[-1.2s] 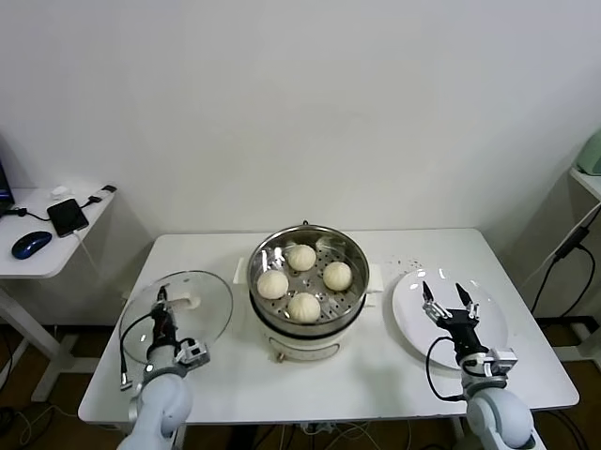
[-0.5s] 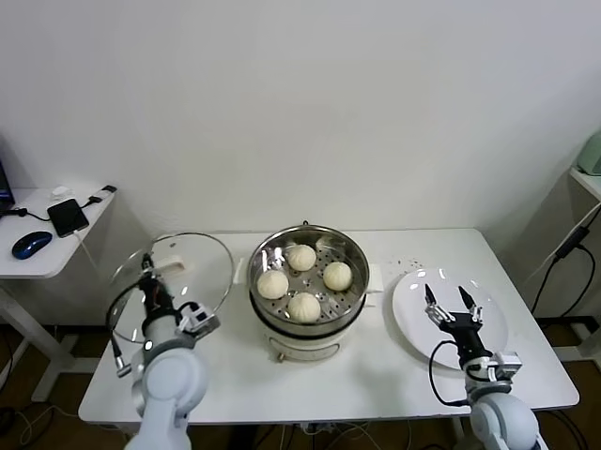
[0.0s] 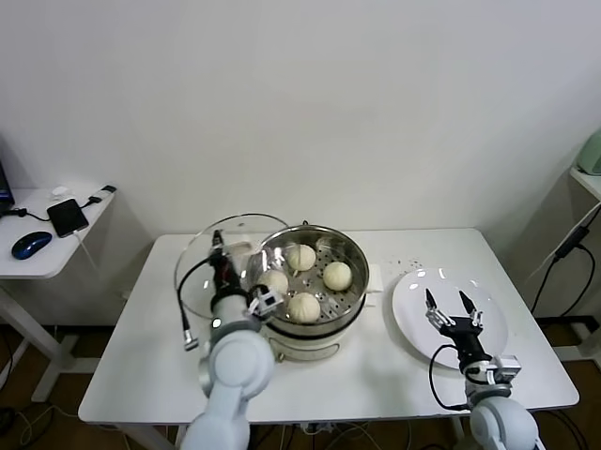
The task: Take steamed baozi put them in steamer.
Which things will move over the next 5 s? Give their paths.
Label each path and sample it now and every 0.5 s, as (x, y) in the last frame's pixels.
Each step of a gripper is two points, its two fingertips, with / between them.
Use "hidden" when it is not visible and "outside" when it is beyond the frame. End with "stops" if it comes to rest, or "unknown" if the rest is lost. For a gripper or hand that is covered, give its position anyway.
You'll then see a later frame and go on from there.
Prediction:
glass lid with white handle: (237, 266) (296, 265) (310, 267) (308, 272) stops
robot's left gripper: (212, 233)/(214, 236) (283, 225)/(284, 228) (295, 229)/(296, 232) (292, 235)/(293, 238) (295, 238)/(295, 241) (294, 240)/(294, 243) (294, 237)/(298, 254) (286, 235)/(299, 263) (212, 232)/(242, 255) (174, 278)/(216, 288) (183, 329)/(224, 334)
robot's right gripper: (463, 296)/(430, 292) (466, 297)/(432, 293) (463, 297)/(430, 293) (462, 297)/(428, 293) (462, 298)/(429, 294) (462, 298)/(429, 294) (463, 297)/(429, 293) (460, 299)/(426, 295) (447, 301)/(414, 301) (445, 314)/(411, 315) (444, 323)/(409, 326)

